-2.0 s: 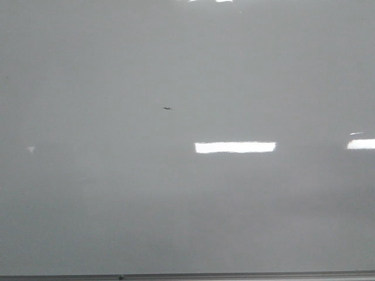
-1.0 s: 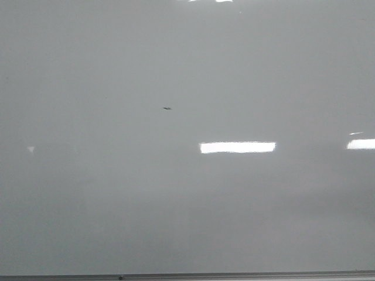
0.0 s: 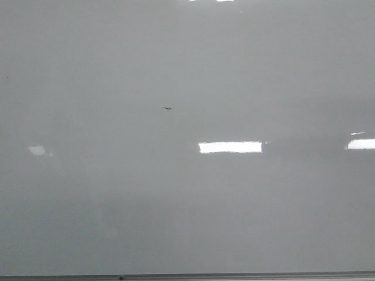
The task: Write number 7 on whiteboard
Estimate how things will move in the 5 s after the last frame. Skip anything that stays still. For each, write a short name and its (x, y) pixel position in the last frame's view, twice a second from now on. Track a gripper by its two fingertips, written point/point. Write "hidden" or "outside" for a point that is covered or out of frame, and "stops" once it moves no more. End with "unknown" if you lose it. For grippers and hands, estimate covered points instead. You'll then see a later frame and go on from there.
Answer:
black-tipped whiteboard marker with red attachment: hidden hidden hidden hidden hidden hidden (54, 118) (98, 90) (130, 69) (131, 71) (151, 65)
left gripper: outside outside outside outside outside outside (52, 156)/(59, 139) (91, 150)/(104, 127) (121, 146)/(139, 118) (126, 145)/(144, 117) outside
right gripper: outside outside outside outside outside outside outside (359, 42)/(346, 23) (257, 58)/(227, 31) (182, 70)/(150, 44) (185, 62)/(160, 41)

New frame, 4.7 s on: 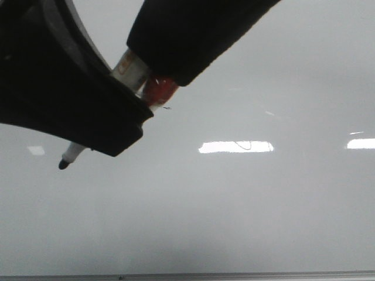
black-tipped whiteboard marker with red attachment: (131, 72) (166, 59) (173, 52) (140, 53) (174, 38) (186, 116) (141, 118) (86, 104) (30, 89) (13, 65) (3, 39)
left gripper: (129, 145)/(146, 115) outside outside outside outside outside outside outside (36, 165)/(48, 129) outside outside
right gripper: (167, 73)/(138, 50) (198, 54)/(177, 35) (197, 45)/(182, 31) (151, 52)/(142, 41) (184, 38)/(176, 28) (195, 118)/(187, 107) (163, 119)/(146, 103) (125, 103)/(97, 81) (86, 88)/(48, 59) outside outside

